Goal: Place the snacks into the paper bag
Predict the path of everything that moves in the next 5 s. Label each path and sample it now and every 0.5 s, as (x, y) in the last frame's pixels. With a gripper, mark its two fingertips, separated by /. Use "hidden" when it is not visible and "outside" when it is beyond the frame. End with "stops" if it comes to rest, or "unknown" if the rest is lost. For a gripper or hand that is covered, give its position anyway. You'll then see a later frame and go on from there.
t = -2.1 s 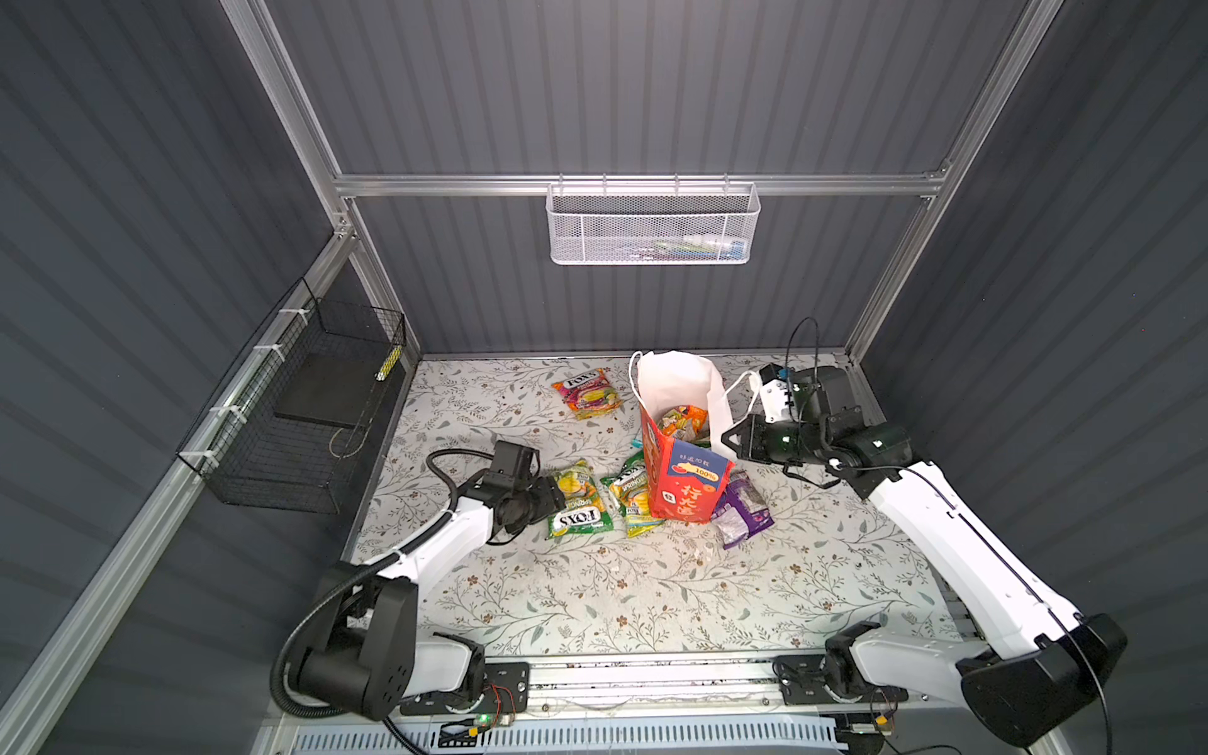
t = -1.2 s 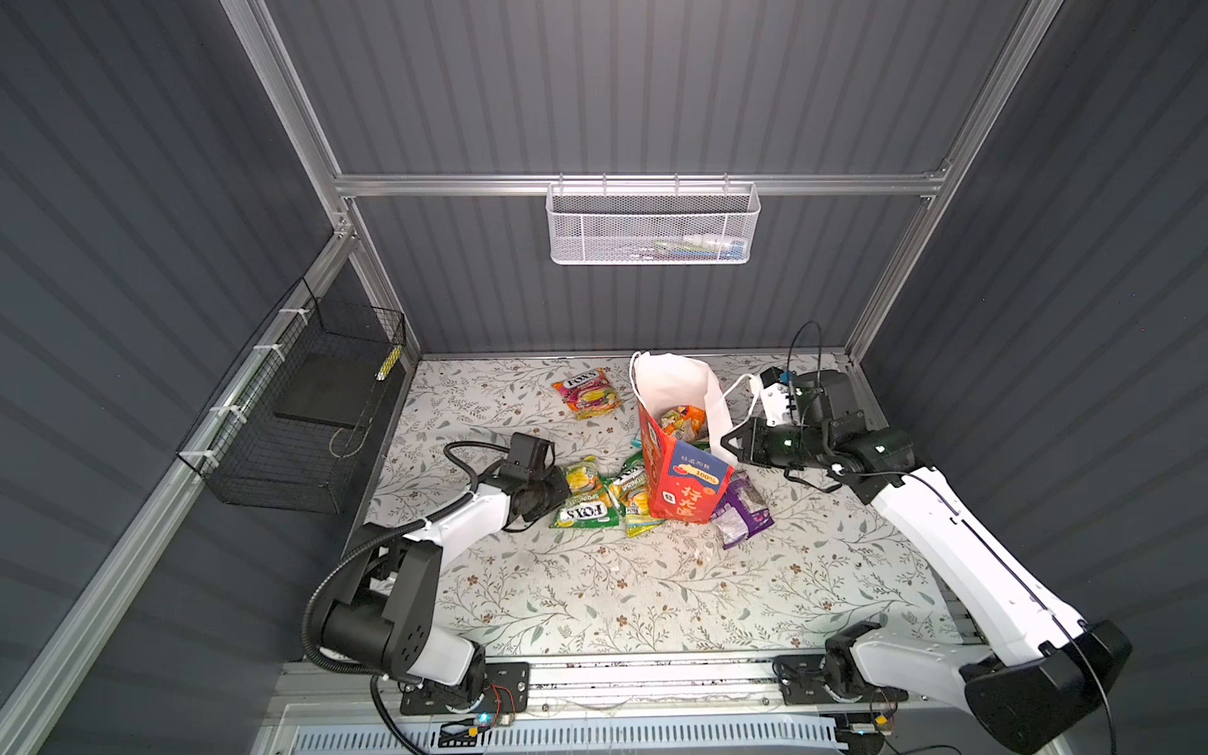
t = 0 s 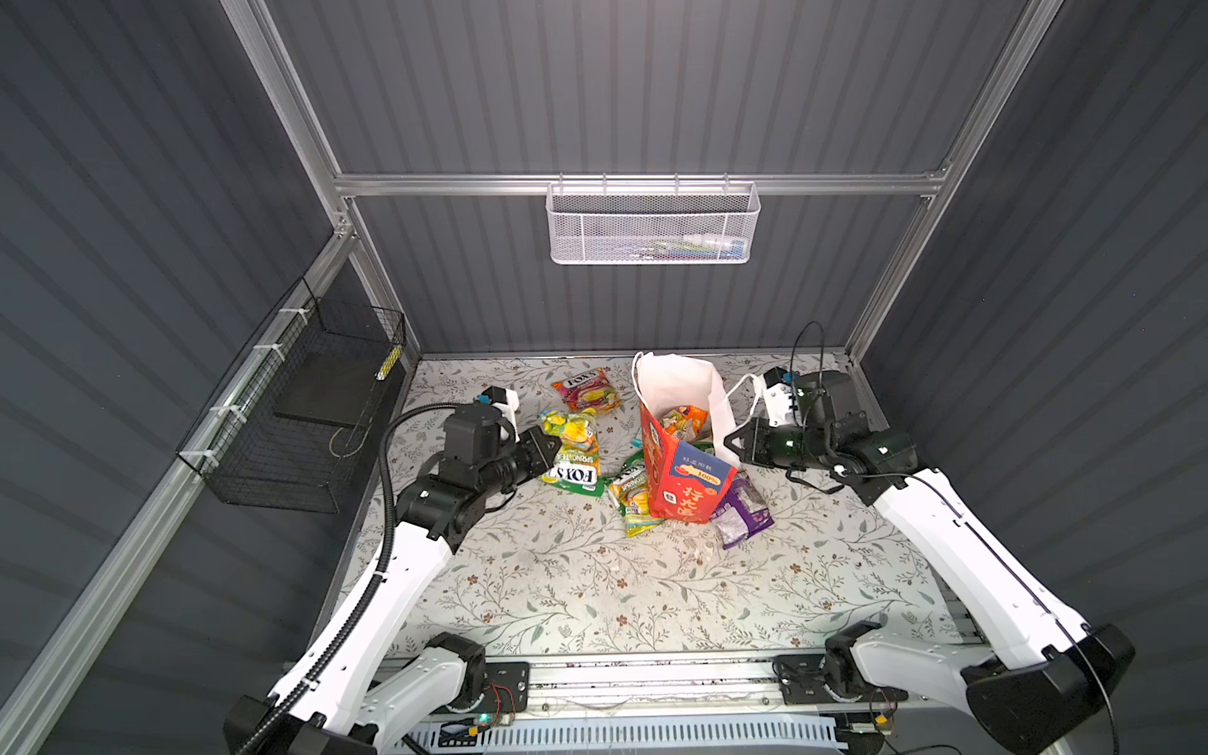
yellow-green Fox's candy packet: (572, 455) (585, 362) (654, 382) (697, 404) (688, 429) (692, 435) (695, 438) (695, 438) (695, 433) (696, 427) (676, 419)
robot's left gripper: (559, 443)/(560, 442) (565, 358)/(566, 357) (686, 342)/(687, 342) (698, 381)/(700, 381) (692, 390)/(694, 390) (701, 402)/(701, 402) (684, 392)/(726, 397) (633, 368)/(695, 374) (617, 404)/(665, 404) (658, 405)/(659, 405) (649, 384)/(651, 384)
robot's right gripper: (724, 439)/(724, 439) (723, 438)/(723, 438) (720, 436)/(720, 436) (720, 434)/(720, 434) (726, 433)/(726, 433) (726, 432)/(727, 432) (728, 433)/(728, 434) (730, 435)/(730, 435) (730, 435)/(730, 435) (731, 437)/(731, 437) (698, 402)/(698, 402)

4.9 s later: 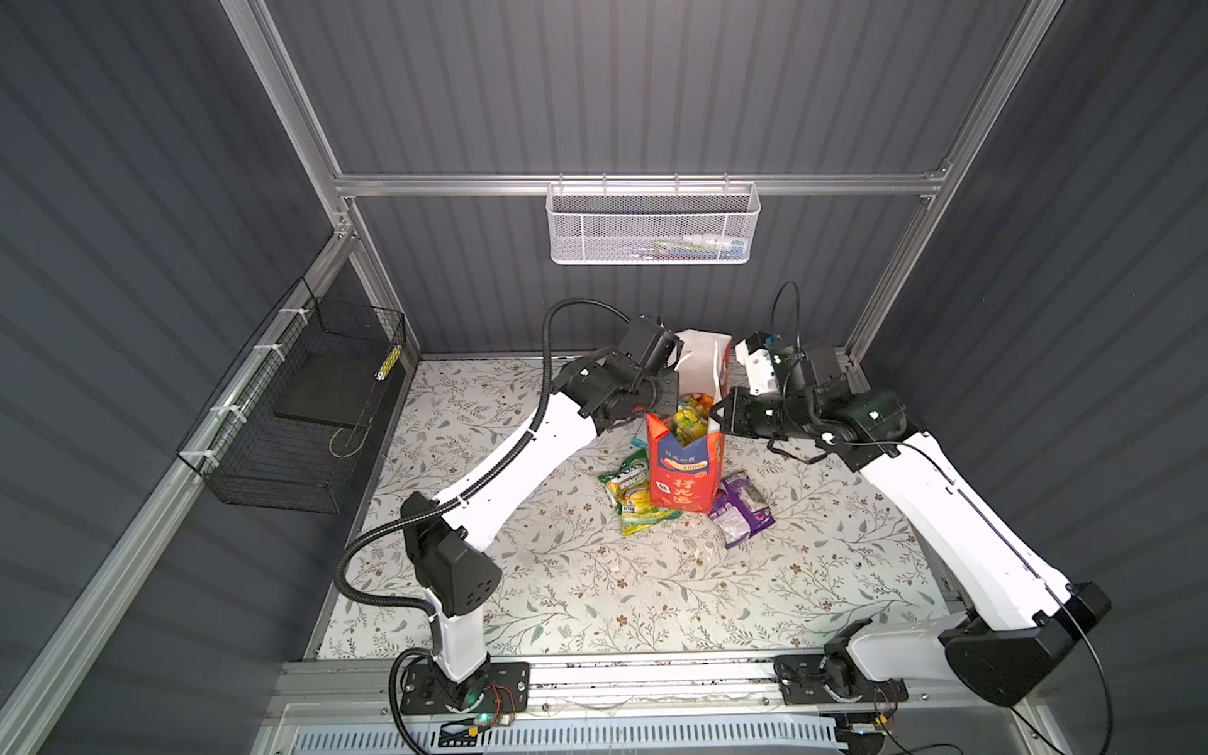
red paper bag: (689, 423) (613, 434) (573, 444) (573, 453) (565, 455) (547, 460) (546, 461) (546, 461) (558, 457) (576, 448) (576, 453)
yellow-green Fox's candy packet: (693, 417) (610, 429) (572, 440) (573, 452) (565, 462) (542, 464) (545, 459) (546, 459) (554, 457) (569, 444) (575, 454)
robot's left gripper: (662, 389)/(663, 389) (567, 389)/(569, 389) (534, 415)/(536, 415) (542, 425)/(543, 424) (526, 435)/(536, 434) (497, 437)/(534, 431) (486, 444)/(519, 437) (492, 448)/(502, 446) (516, 440)/(517, 440) (544, 420)/(544, 420) (542, 430)/(543, 430)
robot's right gripper: (708, 410)/(709, 410) (632, 399)/(632, 399) (600, 413)/(600, 413) (593, 400)/(624, 401) (700, 408)/(743, 413) (729, 449)/(771, 461) (743, 469)/(785, 484) (751, 480)/(794, 496) (754, 483)/(795, 501) (742, 505)/(778, 532) (737, 503)/(755, 518)

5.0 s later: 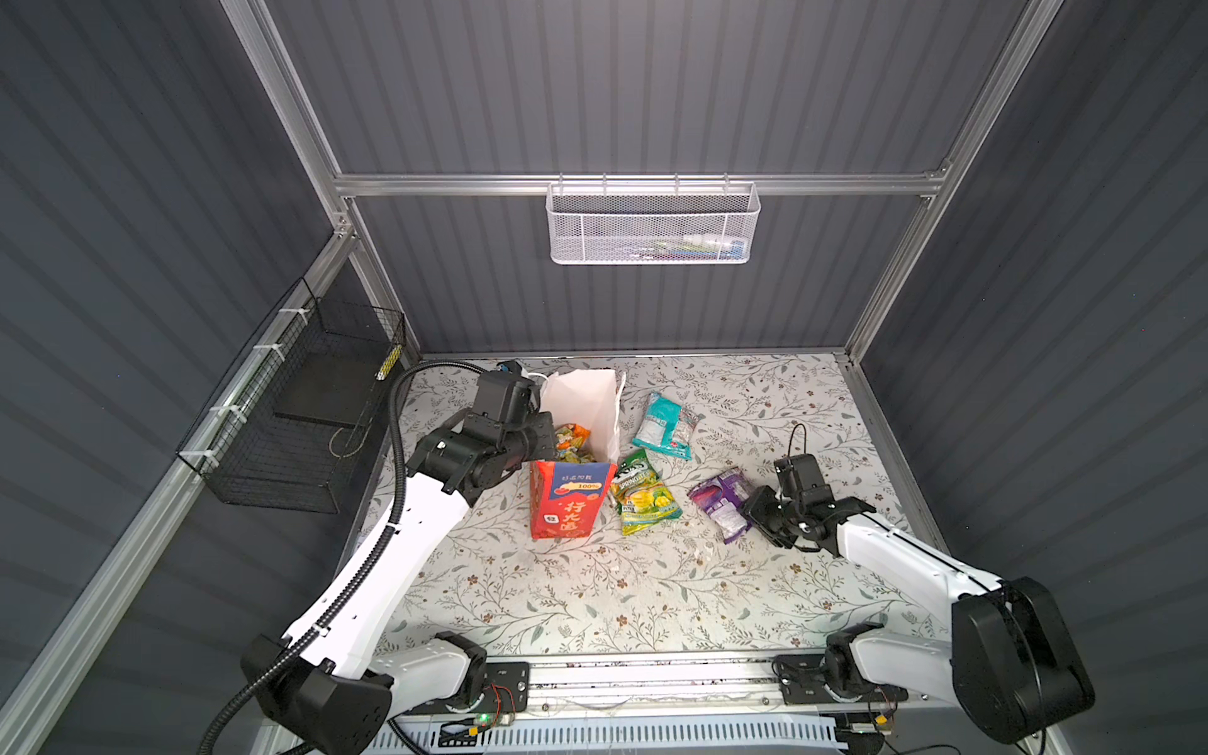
purple snack packet: (727, 504) (728, 496) (729, 450) (683, 382) (597, 381) (583, 423) (578, 438) (589, 444) (586, 442) stops
robot's right gripper: (738, 502)/(754, 517) (741, 495)/(741, 495) (746, 442)/(746, 442) (704, 372)/(704, 372) (602, 370)/(602, 370) (584, 403)/(585, 403) (571, 408)/(577, 408) (564, 400)/(585, 399) (621, 389)/(664, 382) (684, 402)/(723, 416) (661, 409)/(699, 421)

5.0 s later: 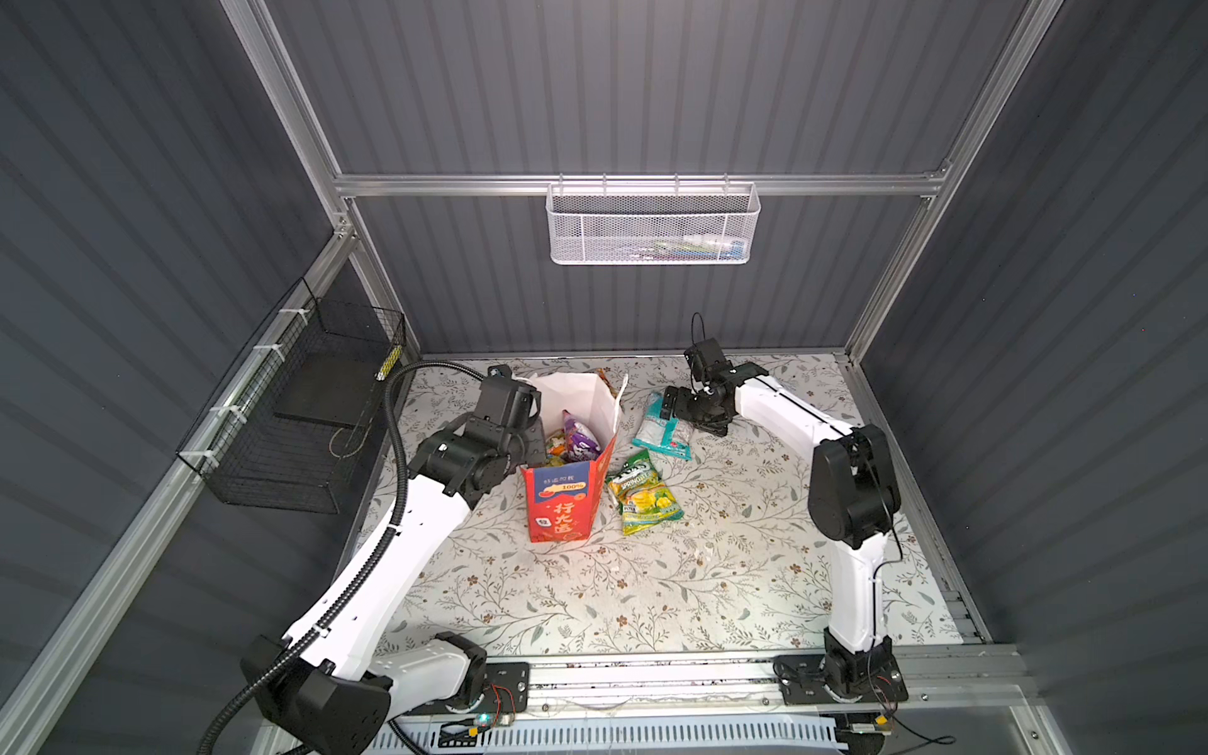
teal snack packet: (664, 427) (665, 427) (667, 427) (668, 427) (682, 435) (696, 447) (700, 418) (676, 376) (588, 368) (570, 411) (571, 428)
robot's right gripper: (661, 409)/(699, 421) (664, 424)/(696, 434) (667, 425)/(688, 432) (675, 426)/(686, 430) (691, 436)/(693, 437) (709, 445)/(709, 445) (722, 427)/(722, 427) (702, 377)/(702, 377) (605, 364)/(606, 364) (592, 398)/(593, 398) (587, 428)/(587, 428)

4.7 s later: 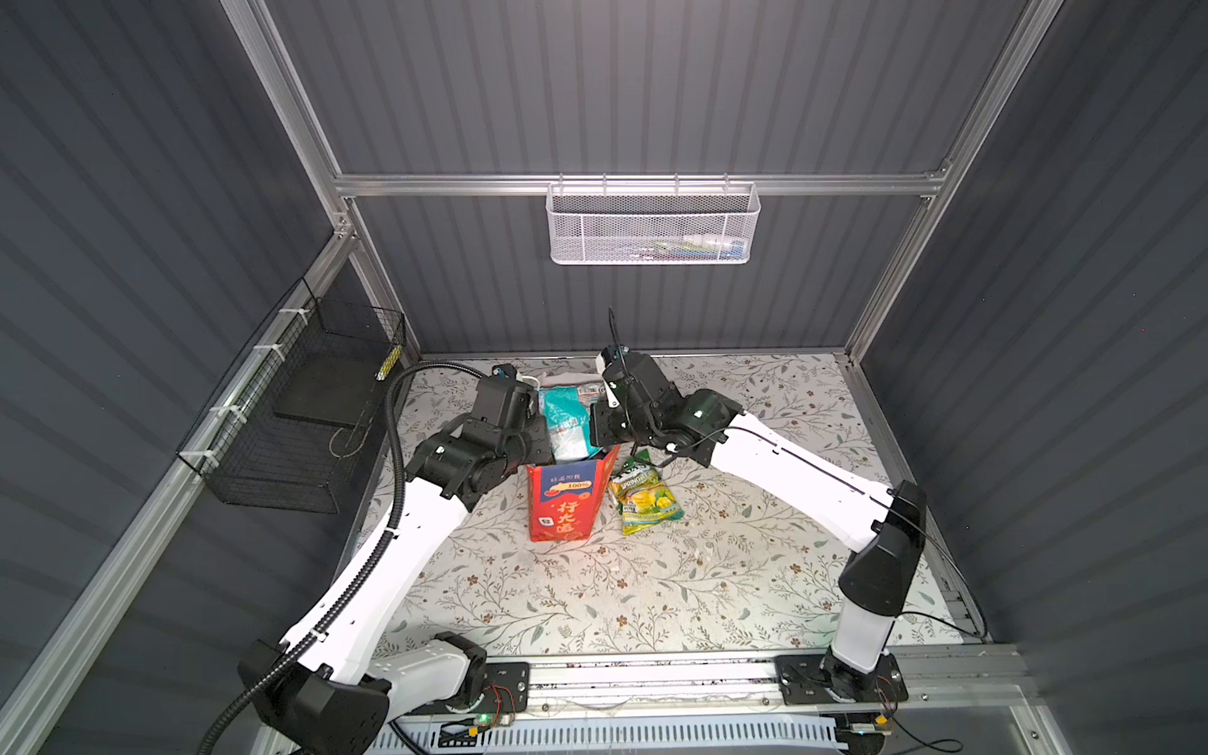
robot's right gripper: (590, 415)/(590, 415) (579, 430)/(591, 428) (569, 410)/(604, 403) (609, 419)/(657, 404) (692, 432)/(738, 431) (687, 462)/(727, 470) (636, 474)/(675, 476) (623, 493)/(663, 490) (624, 492)/(660, 489) (633, 492)/(652, 491) (657, 500)/(669, 500)

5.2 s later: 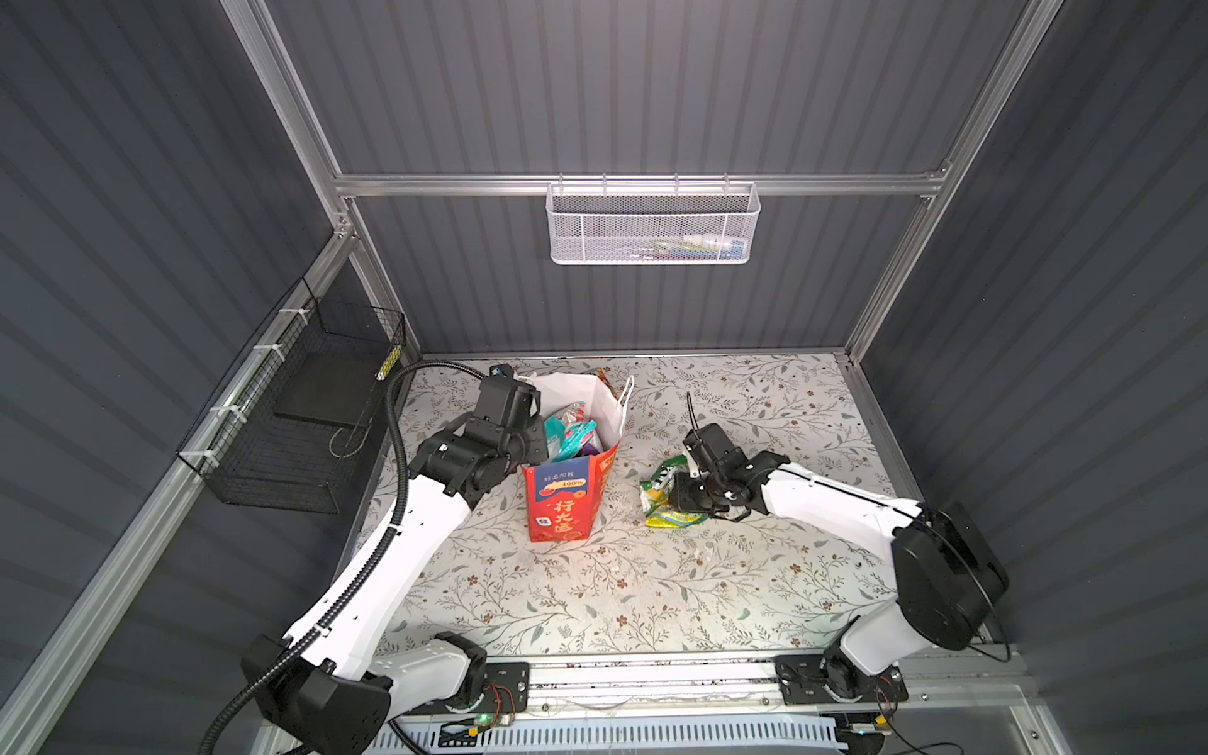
green and yellow snack packet: (672, 493) (687, 474) (665, 423) (642, 372) (589, 377) (574, 410) (574, 419) (570, 426) stops
robot's right gripper: (667, 494)/(678, 495) (688, 478)/(699, 479) (703, 429)/(713, 429) (644, 378)/(654, 376) (583, 382)/(593, 380) (568, 403)/(582, 400) (560, 405)/(582, 401) (561, 395)/(578, 390) (552, 434)/(567, 430) (558, 393)/(599, 378) (663, 403)/(709, 398)

